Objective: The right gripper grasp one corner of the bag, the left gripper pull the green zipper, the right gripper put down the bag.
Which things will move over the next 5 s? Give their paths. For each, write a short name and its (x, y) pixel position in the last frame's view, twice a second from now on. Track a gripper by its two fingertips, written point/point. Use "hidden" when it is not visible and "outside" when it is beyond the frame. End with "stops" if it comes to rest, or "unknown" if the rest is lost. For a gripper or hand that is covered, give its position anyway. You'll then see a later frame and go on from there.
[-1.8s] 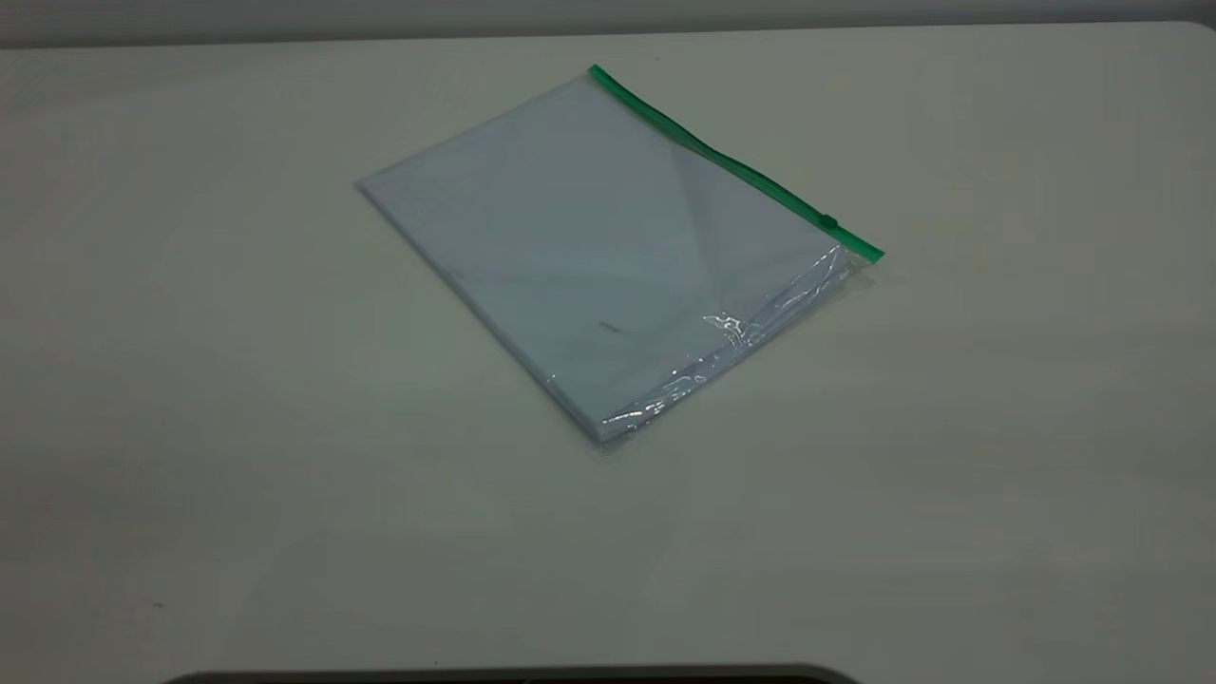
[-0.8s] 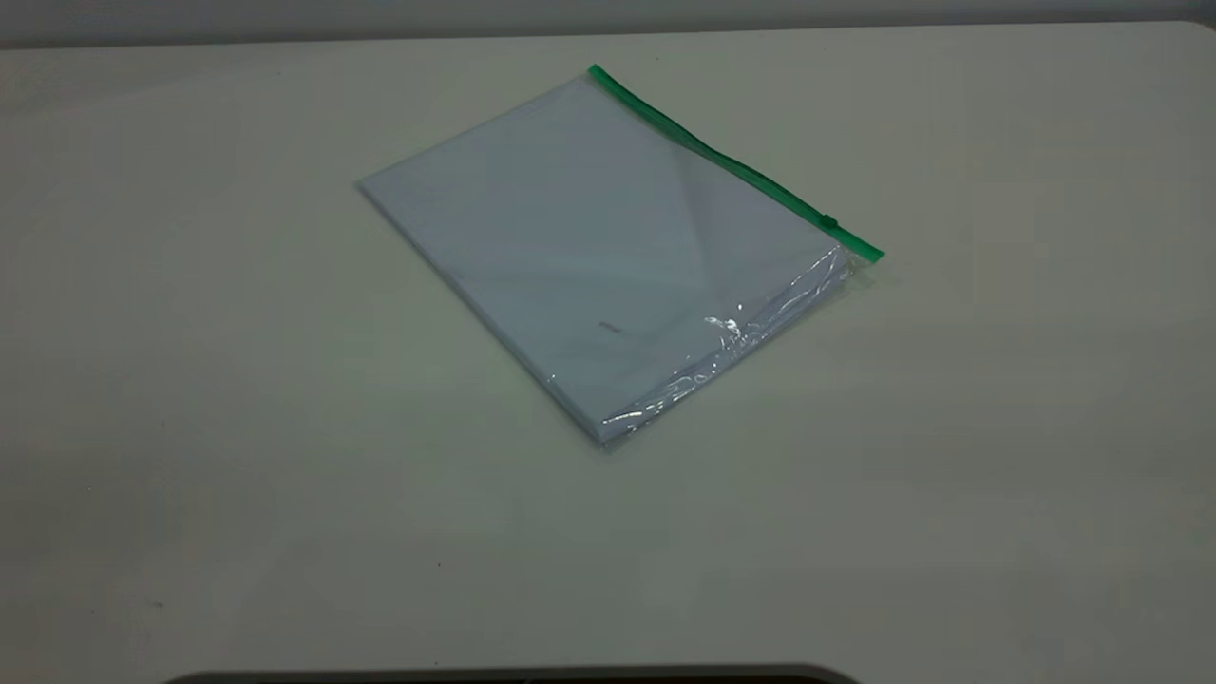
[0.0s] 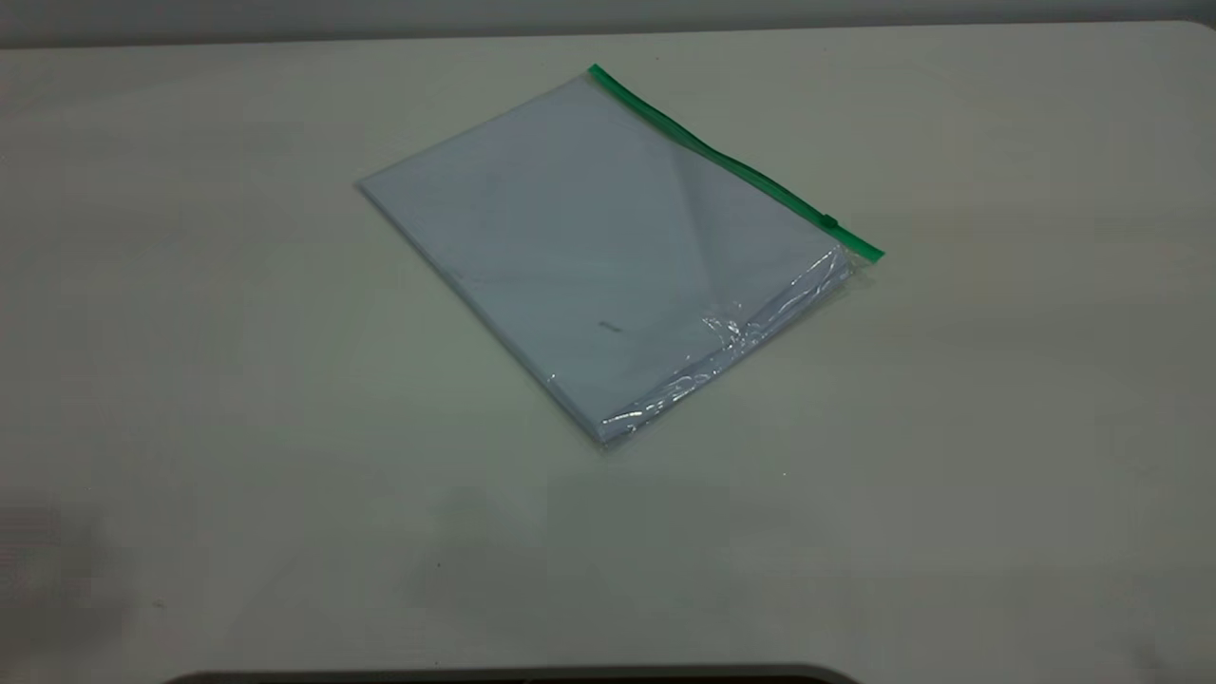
clear plastic bag with green zipper: (610, 245) (610, 245) (610, 245) (610, 245) (610, 245) (610, 245) (611, 244) (610, 257) (620, 270) (636, 241) (591, 226)
robot's left gripper: outside outside outside outside outside outside outside outside/(183, 6) outside/(287, 31) outside/(448, 26) outside/(577, 19)
robot's right gripper: outside outside (963, 140)/(1019, 180) (869, 206)/(912, 243) (848, 250)/(889, 279) (829, 248)/(866, 275) (777, 261)/(812, 285) (783, 274)/(785, 275) (843, 295)/(844, 296) (815, 148)/(817, 149) (771, 139)/(772, 139)

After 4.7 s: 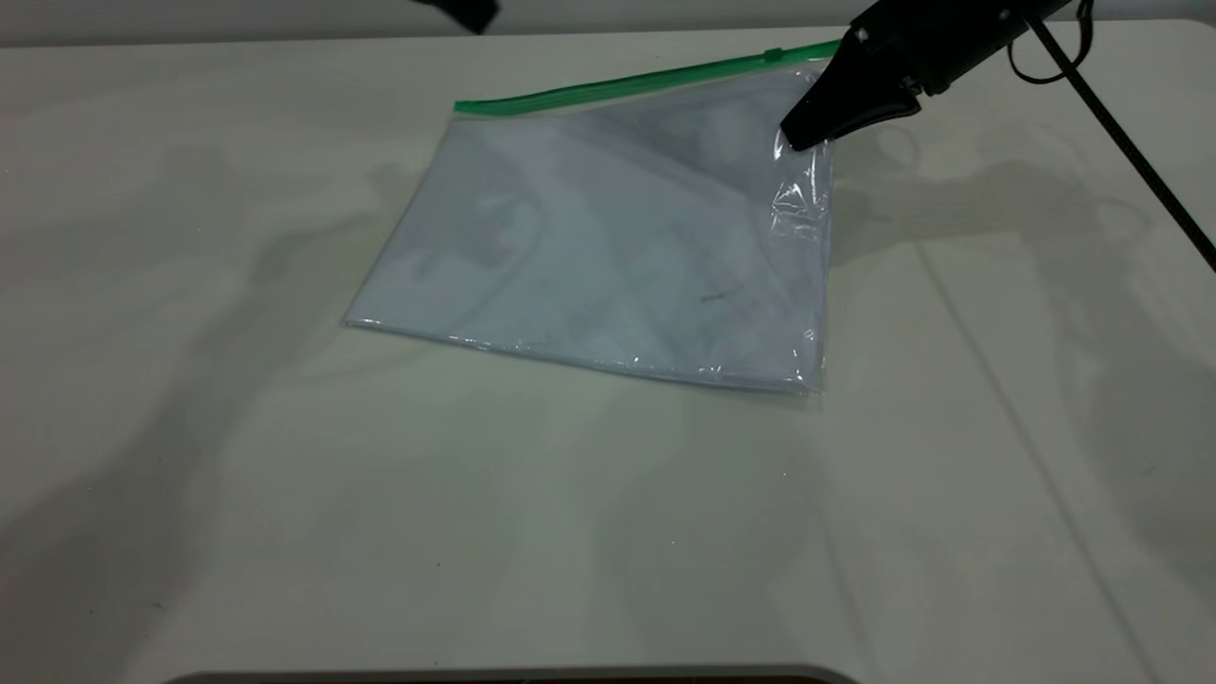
clear plastic bag with green zipper: (621, 222) (574, 229) (532, 264) (520, 275) (515, 285) (488, 331) (487, 333) (486, 334) (491, 333) (555, 311) (572, 298)
robot's left gripper: outside/(503, 12) outside/(589, 36) (620, 43)/(629, 89) (658, 43)/(660, 91) (665, 84)/(664, 126) (666, 93)/(664, 124) (640, 126)/(635, 153) (640, 146)/(636, 169) (650, 150)/(649, 154) (653, 126)/(652, 130) (541, 145)/(541, 148)
robot's right gripper: (796, 132)/(798, 132) (747, 146)/(748, 146) (696, 173)/(696, 172) (696, 175)/(696, 174) (700, 183)/(700, 182) (671, 218)/(671, 217) (670, 218)/(670, 217) (669, 217)/(669, 215) (676, 212)/(676, 211) (741, 161)/(741, 160) (764, 145)/(764, 144)

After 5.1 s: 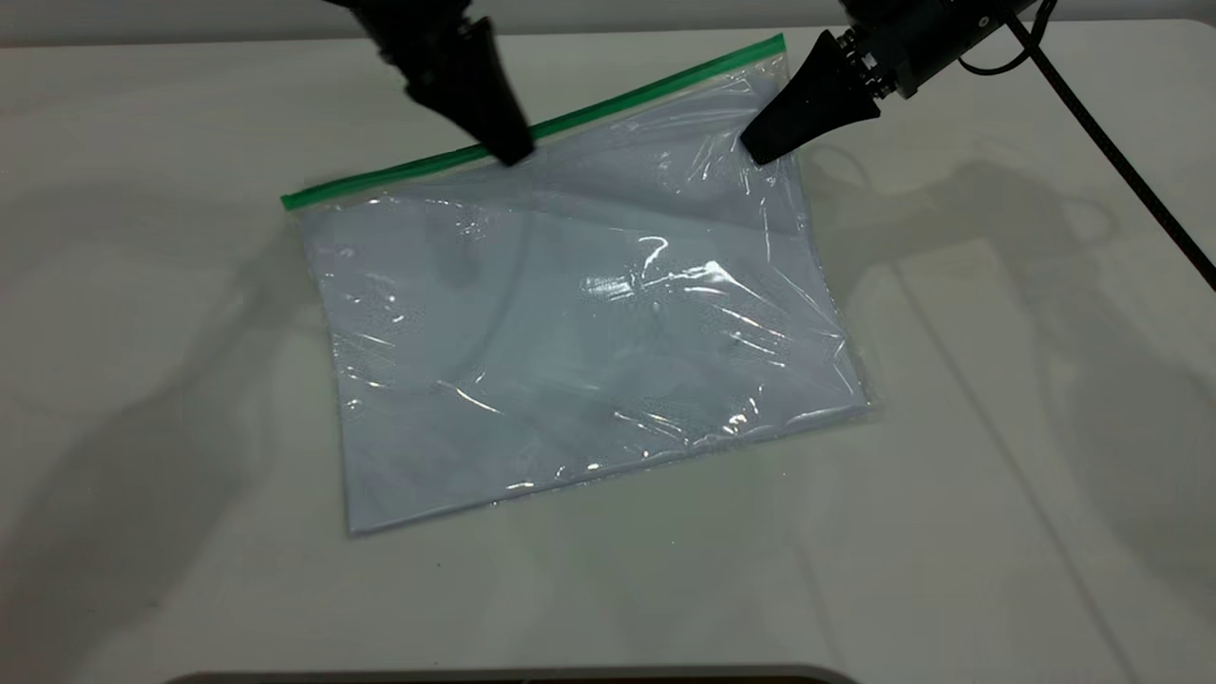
clear plastic bag with green zipper: (572, 296) (572, 298) (570, 293) (565, 294) (541, 330) stops
robot's left gripper: (521, 151)/(521, 153) (444, 173)/(444, 175) (377, 179)/(377, 181) (337, 184)/(337, 186) (302, 183)/(302, 188) (280, 133)/(303, 165) outside outside outside outside outside
robot's right gripper: (764, 145)/(764, 144) (762, 142)/(763, 142) (761, 139)/(762, 139) (768, 135)/(769, 135) (785, 133)/(789, 134) (817, 103)/(844, 107) outside outside outside outside outside

